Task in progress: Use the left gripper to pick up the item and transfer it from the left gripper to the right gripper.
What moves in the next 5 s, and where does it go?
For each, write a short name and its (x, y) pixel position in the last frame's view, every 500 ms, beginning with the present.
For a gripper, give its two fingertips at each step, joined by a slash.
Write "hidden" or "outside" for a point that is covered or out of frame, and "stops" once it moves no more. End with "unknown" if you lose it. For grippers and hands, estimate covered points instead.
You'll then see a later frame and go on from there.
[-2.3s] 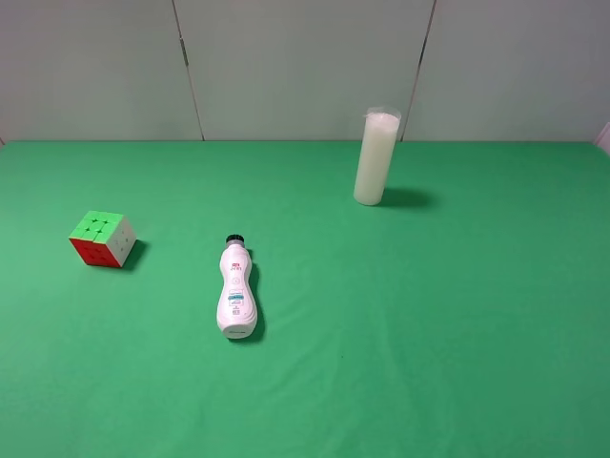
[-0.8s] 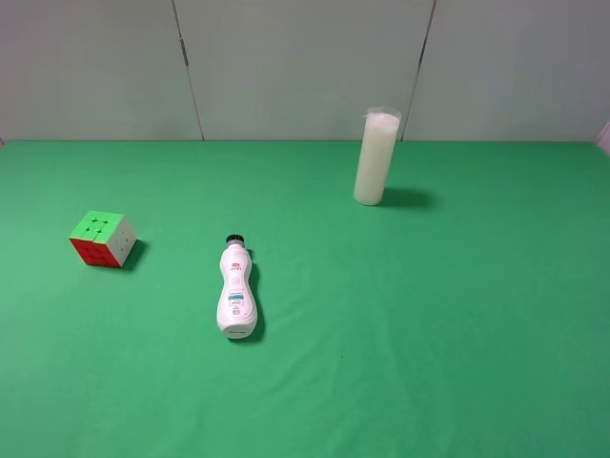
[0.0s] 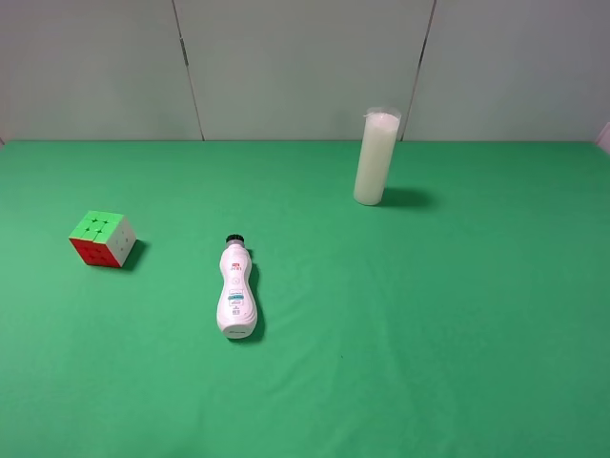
Rubik's cube: (103, 239) (103, 239) (103, 239) (103, 239) (103, 239) (103, 239) (103, 239) (103, 239) (106, 237) (97, 216) (69, 173)
left gripper: outside outside (41, 196)/(0, 196) (79, 215)/(15, 215) (117, 235)/(39, 234) (129, 245)/(56, 242) (139, 255)/(69, 249) (131, 256)/(76, 249) (127, 253)/(82, 245) (120, 233)/(72, 225) (97, 193)/(40, 184)

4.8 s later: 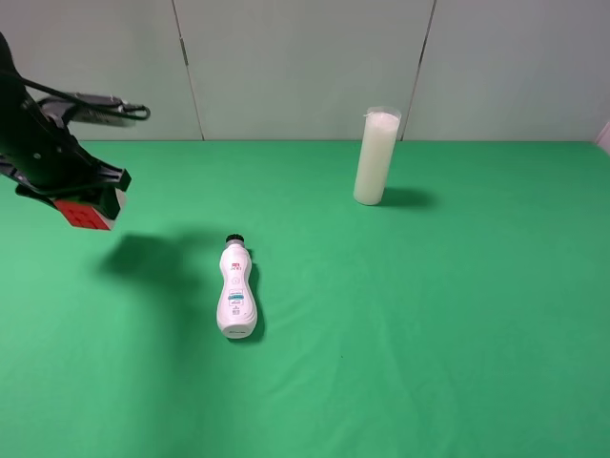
Rubik's cube: (89, 199) (62, 155) (85, 136) (137, 124) (206, 153) (276, 182) (315, 193) (324, 193) stops
left gripper: (113, 218)/(63, 210) (93, 174)/(31, 167) (118, 151)/(56, 154) (169, 133)/(118, 150) (238, 162)/(186, 178) (306, 191)/(254, 206) (345, 203)/(293, 220) (352, 204)/(301, 220) stops
right gripper: outside outside outside outside outside (558, 208)/(608, 134) (523, 208)/(586, 131) (447, 224)/(511, 137) (383, 238)/(439, 145) (338, 237)/(392, 147) (304, 236)/(357, 151)

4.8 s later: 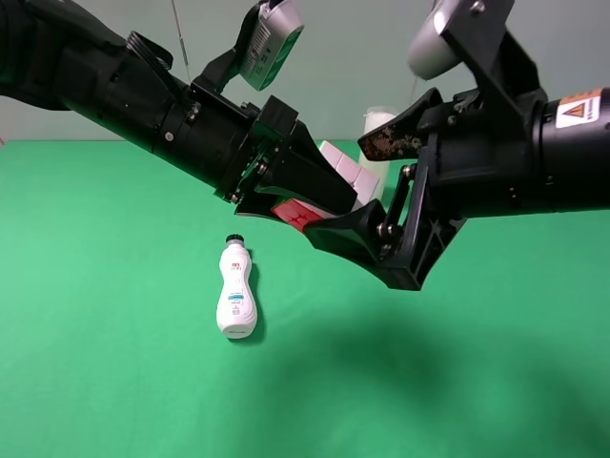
Rubik's cube: (325, 194) (328, 188) (340, 176) (354, 189) (354, 190) (354, 190) (352, 200) stops
left gripper: (353, 205)/(302, 220) (355, 200)/(305, 216) (370, 187)/(318, 204) (375, 197)/(328, 215) (376, 198)/(329, 216) (376, 198)/(329, 216) (394, 179)/(324, 217) (396, 177)/(322, 218) (385, 167)/(313, 210) (327, 129)/(273, 174) (207, 110)/(146, 133)
right gripper: (307, 236)/(360, 149) (299, 238)/(349, 156) (297, 234)/(358, 149) (296, 234)/(358, 149) (307, 224)/(342, 171) (308, 223)/(340, 173) (307, 224)/(340, 174) stops

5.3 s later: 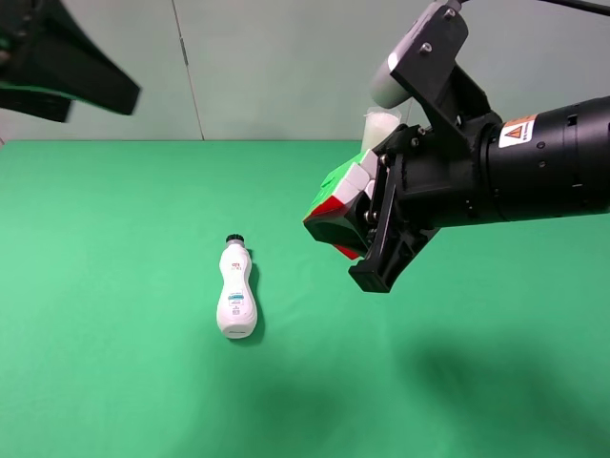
Rubik's cube: (352, 204) (352, 205) (352, 205) (352, 205) (352, 205) (351, 206) (351, 206) (370, 204) (403, 201) (430, 207) (449, 217)
right gripper: (308, 229)/(341, 178) (308, 230)/(341, 179) (308, 230)/(341, 179) (308, 230)/(341, 179) (308, 230)/(341, 179) (307, 229)/(343, 180) (307, 229)/(343, 180) (327, 224)/(366, 181) (360, 216)/(403, 182) (390, 218)/(432, 189) (413, 226)/(454, 199)

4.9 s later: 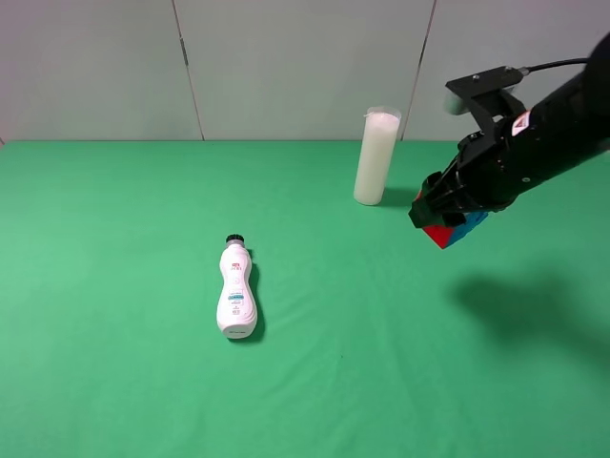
Rubik's cube: (450, 212) (447, 231) (440, 249) (435, 256) (432, 262) stops
right gripper: (413, 220)/(455, 194) (412, 242)/(454, 215) (408, 260)/(448, 236) (402, 267)/(447, 239) (400, 266)/(464, 230) (418, 237)/(485, 203) (437, 209)/(505, 176) (524, 226)/(588, 189) (589, 300)/(608, 260) outside outside

